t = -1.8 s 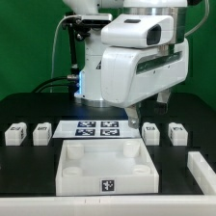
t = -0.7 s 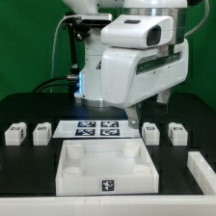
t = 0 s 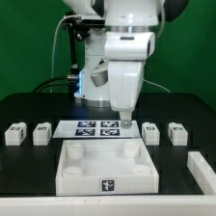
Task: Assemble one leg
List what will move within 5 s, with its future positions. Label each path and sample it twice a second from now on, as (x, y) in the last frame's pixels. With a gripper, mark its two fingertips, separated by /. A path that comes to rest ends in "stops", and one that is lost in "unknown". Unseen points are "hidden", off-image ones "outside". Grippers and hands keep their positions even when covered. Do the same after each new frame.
white square tabletop: (106, 165) (106, 165) (106, 165) (107, 163) (107, 163) (122, 168) (146, 175) (151, 177) stops
robot gripper: (126, 129)/(127, 114) (106, 147)/(110, 130) (104, 155)/(108, 138) (103, 151)/(104, 145) (103, 151)/(104, 145) (117, 155)/(118, 149) (141, 162)/(142, 156) (145, 166)/(145, 156) (146, 170)/(143, 153) (146, 172)/(143, 152) (151, 160)/(160, 143)

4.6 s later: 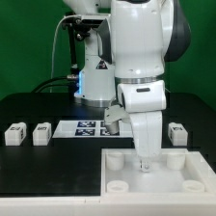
white table leg with tags: (178, 134) (178, 134) (178, 134) (178, 134) (178, 134) (178, 134) (178, 134) (178, 134) (180, 133) (179, 128) (174, 115)
robot gripper: (146, 172)/(142, 152) (152, 157)/(164, 140) (158, 142)/(186, 129) (161, 135)/(199, 126) (163, 133)/(204, 128) (164, 130)/(205, 128) (164, 132)/(205, 130) (167, 136)/(202, 135) (172, 138)/(195, 137) (173, 134)/(188, 133) (167, 121)/(182, 120)

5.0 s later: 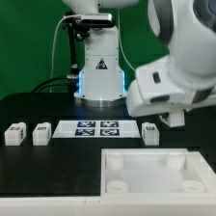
white table leg with tags: (174, 115) (178, 109) (183, 102) (185, 104) (186, 113) (189, 125) (194, 138) (198, 152) (199, 158) (198, 161) (197, 163)
robot gripper: (167, 121)/(182, 120) (169, 109)/(190, 105) (171, 96)/(197, 89) (171, 95)/(201, 89) (171, 104)/(202, 98) (174, 115)/(205, 109) (179, 128)/(210, 121) (184, 141)/(214, 134) (183, 149)/(214, 141) (178, 153)/(214, 144) (173, 158)/(214, 148)

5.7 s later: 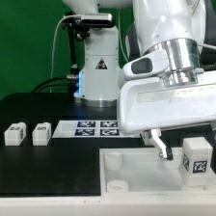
robot gripper: (170, 160)/(214, 149) (172, 147)/(214, 135) (167, 154)/(214, 143) (172, 149)/(214, 138) (170, 156)/(214, 144) (173, 159)/(214, 148) (181, 156)/(206, 152) (177, 152)/(205, 158) (178, 149)/(199, 161) (182, 145)/(199, 162) (173, 144)/(212, 164)

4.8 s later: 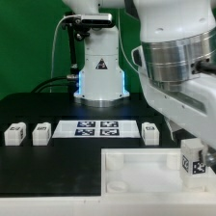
robot gripper: (177, 141)/(209, 166) (168, 150)/(214, 161) (170, 157)/(214, 155) (179, 155)/(208, 160) (182, 152)/(196, 164) (179, 149)/(206, 166) (173, 150)/(214, 165) (173, 153)/(214, 159) (177, 155)/(211, 157) (184, 153)/(202, 163) (185, 154)/(201, 164)

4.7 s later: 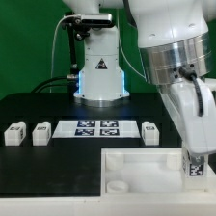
white square tabletop: (151, 177) (151, 177) (151, 177) (151, 177) (151, 177) (151, 175) (151, 172) (149, 175) stops
robot gripper: (187, 153)/(198, 165) (183, 155)/(204, 163) (178, 157)/(210, 162) (173, 159)/(214, 160) (179, 158)/(212, 163) (185, 157)/(206, 166) (190, 157)/(200, 169) (190, 152)/(203, 175) (179, 151)/(214, 173) (163, 157)/(214, 163) (173, 160)/(208, 162)

